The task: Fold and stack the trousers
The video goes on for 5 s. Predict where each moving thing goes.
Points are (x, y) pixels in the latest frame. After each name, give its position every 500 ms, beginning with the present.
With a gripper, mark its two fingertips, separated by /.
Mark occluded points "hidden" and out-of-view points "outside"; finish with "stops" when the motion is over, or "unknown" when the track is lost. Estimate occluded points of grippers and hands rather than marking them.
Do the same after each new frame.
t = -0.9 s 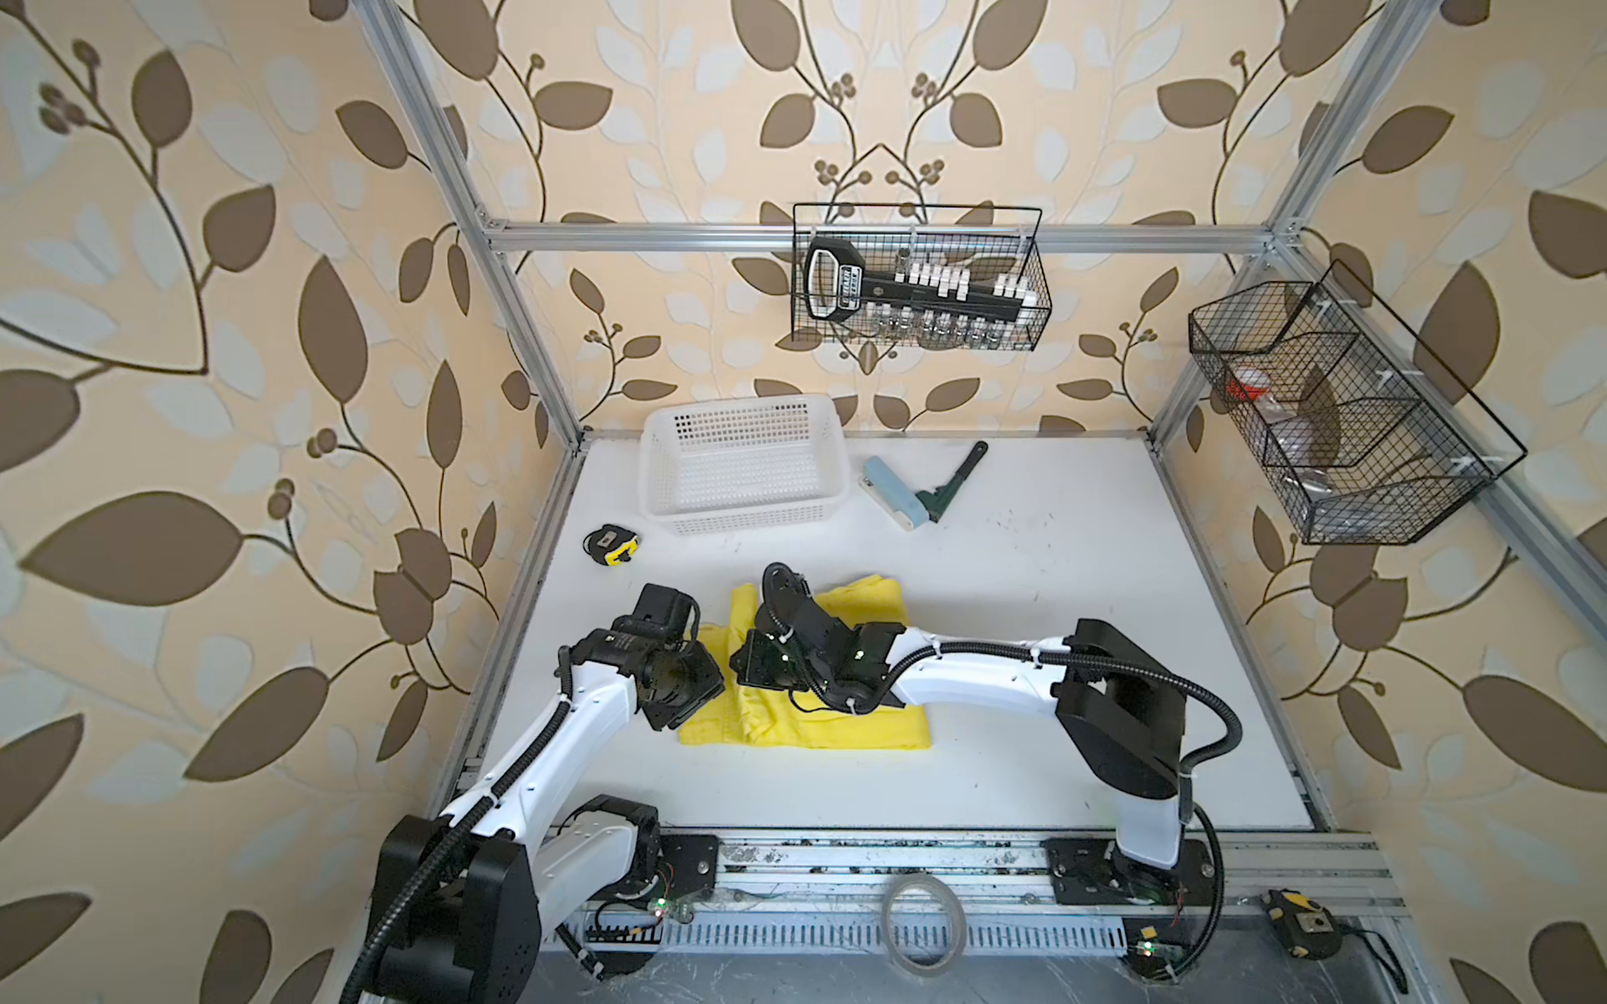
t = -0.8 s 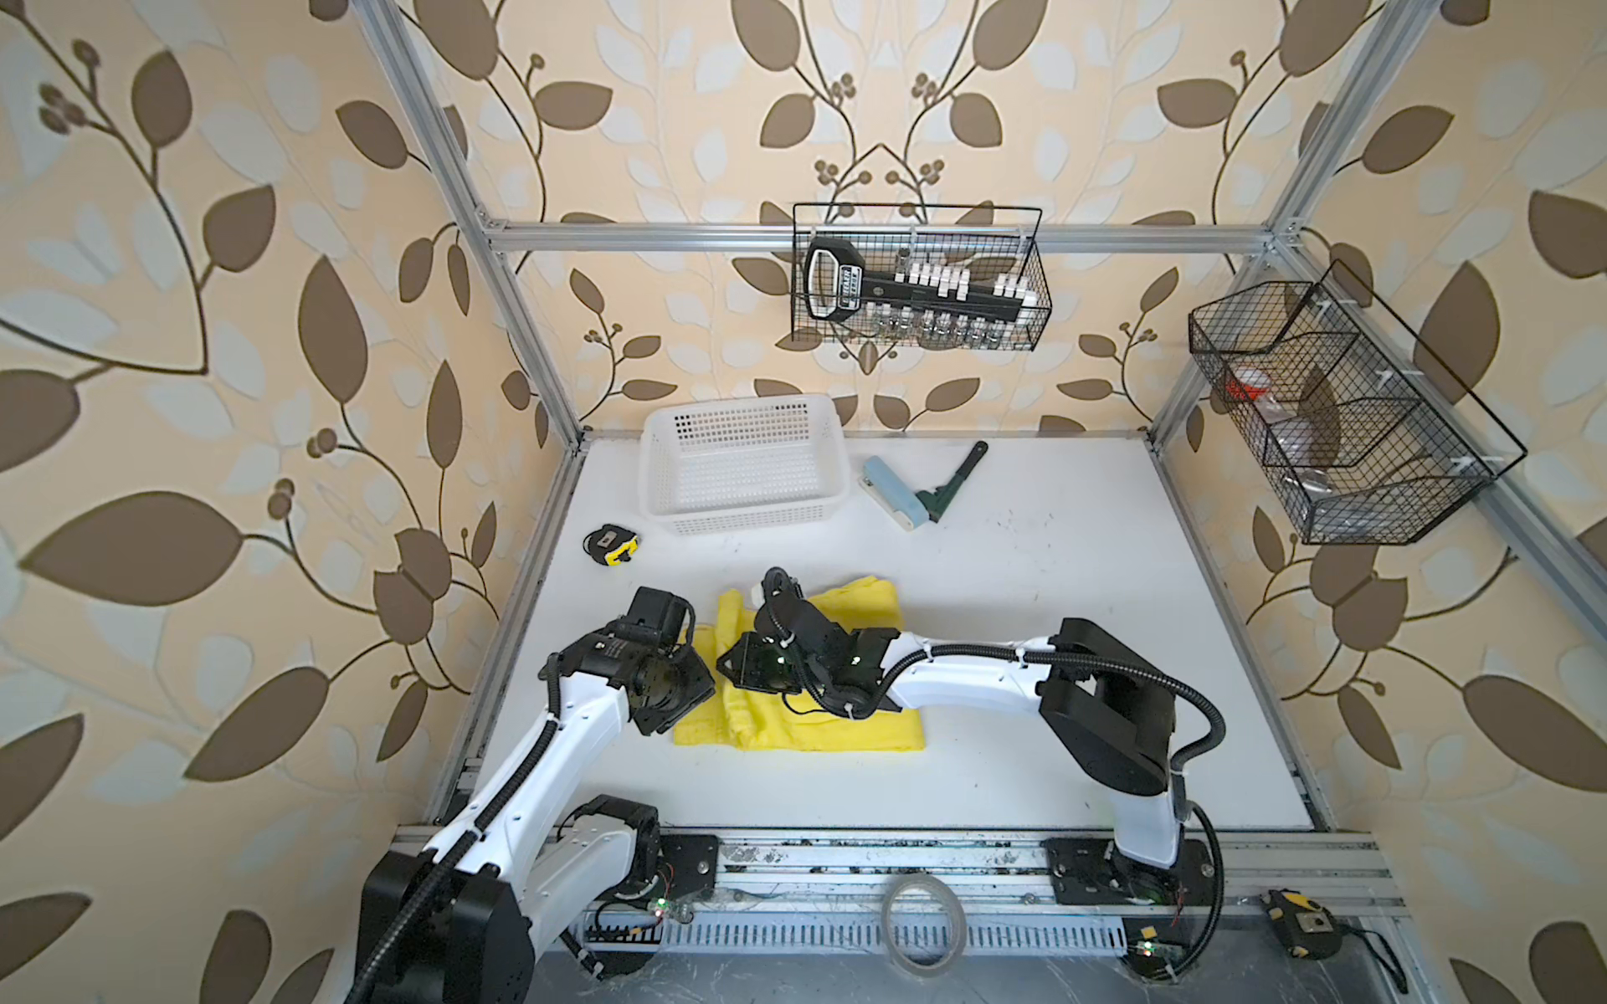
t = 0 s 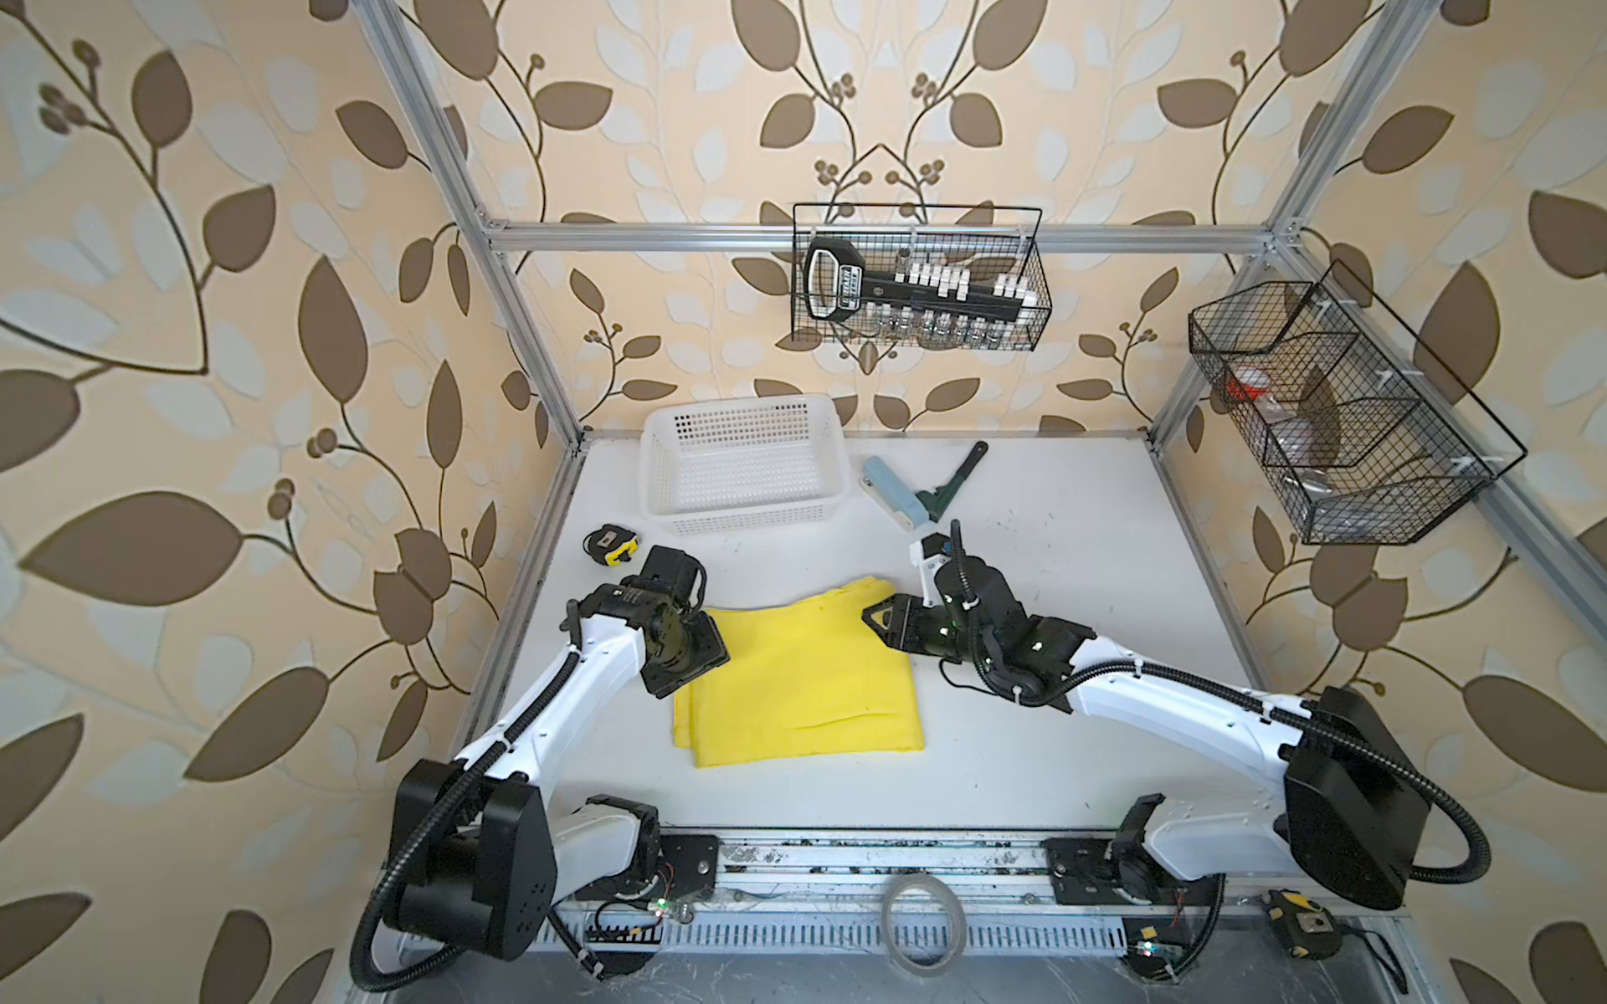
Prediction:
yellow trousers: (801, 675) (801, 675) (805, 674) (808, 673) (808, 673) (851, 674) (908, 674) (924, 668) (964, 652) (1007, 635) (1012, 605)
robot's left gripper: (685, 678)/(721, 658) (703, 661)/(731, 647) (709, 664)/(737, 652) (696, 660)/(740, 645) (711, 617)/(758, 611) (713, 647)/(760, 639) (743, 671)/(792, 659) (763, 635)/(821, 623) (770, 614)/(823, 600) (758, 621)/(810, 603) (753, 626)/(806, 610)
robot's right gripper: (864, 617)/(881, 620) (864, 677)/(882, 679) (901, 654)/(920, 655) (935, 622)/(961, 623) (850, 697)/(879, 693) (896, 677)/(926, 676) (983, 631)/(1016, 634) (907, 630)/(957, 642) (936, 630)/(985, 644) (1012, 594)/(1059, 607) (1006, 559)/(1053, 562)

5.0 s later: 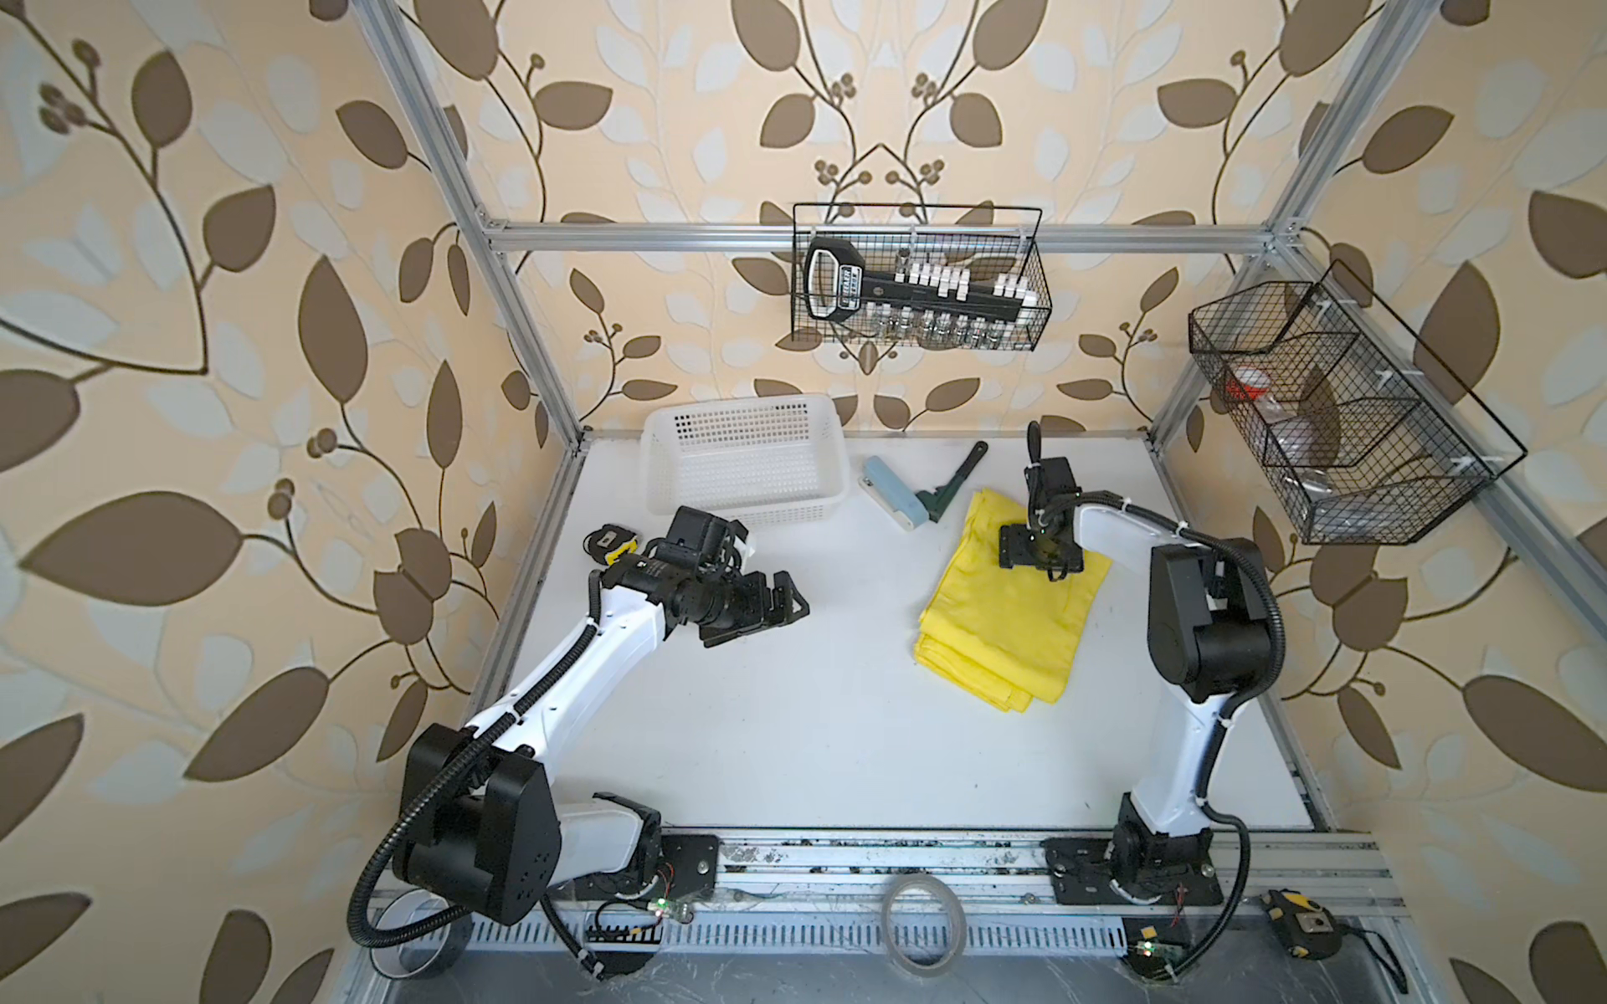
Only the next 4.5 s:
yellow trousers: (1012, 605) (1014, 584) (1016, 577) (1017, 575) (1032, 573) (1053, 554) (1058, 520) (1059, 511) stops
robot's left gripper: (753, 626)/(806, 610) (752, 630)/(806, 615) (753, 626)/(807, 611) (749, 629)/(803, 616) (743, 627)/(798, 615) (742, 627)/(797, 615) (741, 631)/(797, 619) (722, 603)/(779, 592) (619, 574)/(680, 553) (642, 586)/(699, 580)
robot's right gripper: (1006, 559)/(1053, 562) (1002, 527)/(1046, 521) (955, 592)/(1001, 609) (961, 607)/(1000, 624) (976, 605)/(1019, 620) (1033, 585)/(1079, 591) (1040, 538)/(1084, 534) (1042, 504)/(1093, 500) (1038, 573)/(1100, 574) (1044, 581)/(1105, 582)

